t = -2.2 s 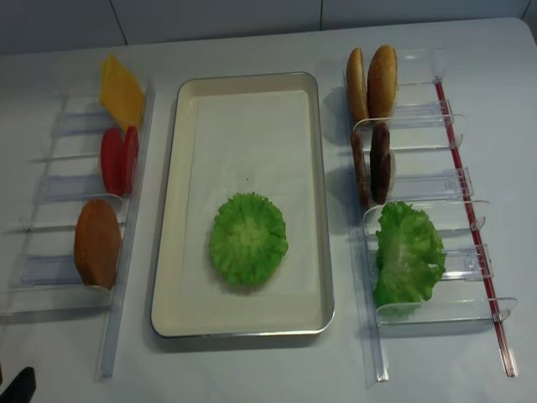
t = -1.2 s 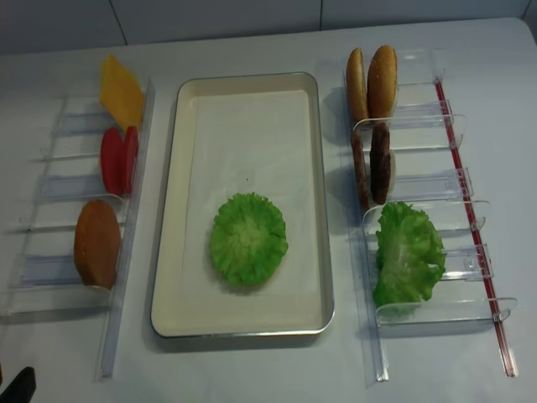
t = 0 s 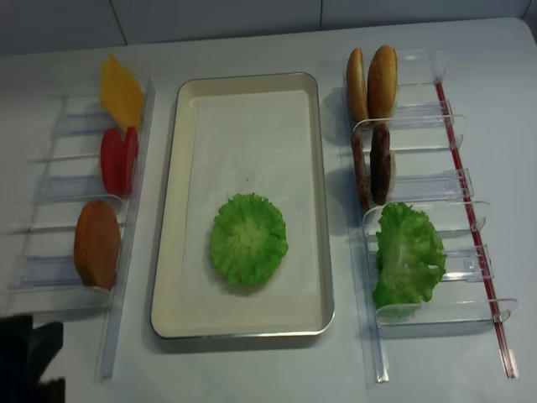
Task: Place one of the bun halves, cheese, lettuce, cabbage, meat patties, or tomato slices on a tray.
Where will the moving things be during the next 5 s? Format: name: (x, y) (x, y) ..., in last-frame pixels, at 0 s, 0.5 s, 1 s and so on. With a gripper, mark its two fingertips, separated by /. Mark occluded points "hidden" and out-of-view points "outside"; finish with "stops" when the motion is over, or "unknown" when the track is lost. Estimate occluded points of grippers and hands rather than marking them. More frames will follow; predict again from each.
red tomato slice: (130, 160) (130, 160) (130, 160) (130, 160) (130, 160) (134, 143) (141, 111) (151, 95) (193, 185) (243, 219) (252, 217)
black robot gripper: (57, 324)/(27, 317) (85, 241)/(55, 238) (113, 158)/(84, 158) (125, 145)/(101, 144) (131, 152)/(114, 151) (136, 139)/(124, 138) (140, 107)/(131, 107) (147, 90)/(141, 93) (187, 174)/(181, 183) (233, 209)/(229, 218) (243, 208)/(239, 217)

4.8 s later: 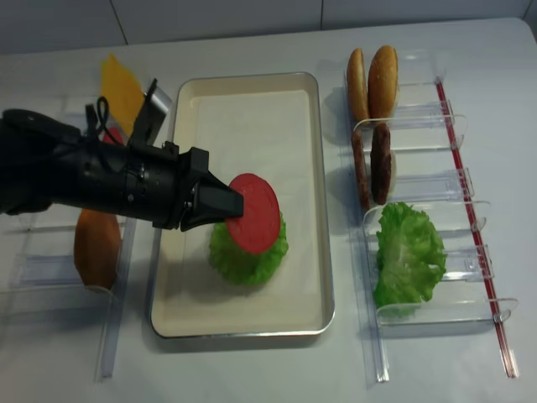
red tomato slice: (253, 213) (252, 226) (251, 228) (251, 230) (250, 234) stops
black robot gripper: (243, 204)/(238, 212) (243, 217)/(239, 225) (243, 219)/(238, 228) (242, 222)/(237, 231) (242, 227)/(231, 241) (238, 227)/(224, 243) (221, 213)/(205, 227) (195, 188)/(175, 198) (137, 177)/(111, 184) (67, 208)/(37, 216) (24, 297)/(1, 304)

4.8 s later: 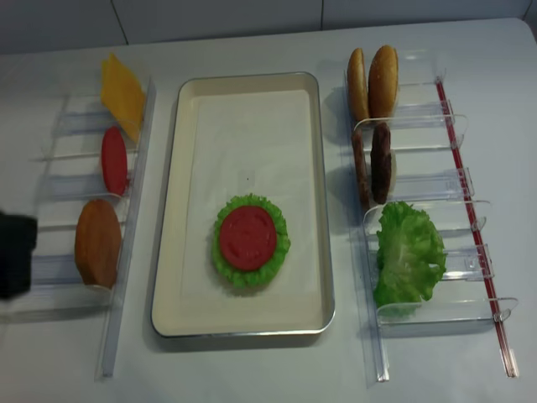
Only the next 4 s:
black robot gripper: (25, 284)/(2, 292) (21, 326)/(1, 330) (17, 368)/(0, 368) (32, 390)/(3, 378) (32, 383)/(2, 374) (31, 375)/(1, 369) (29, 368)/(0, 365) stops

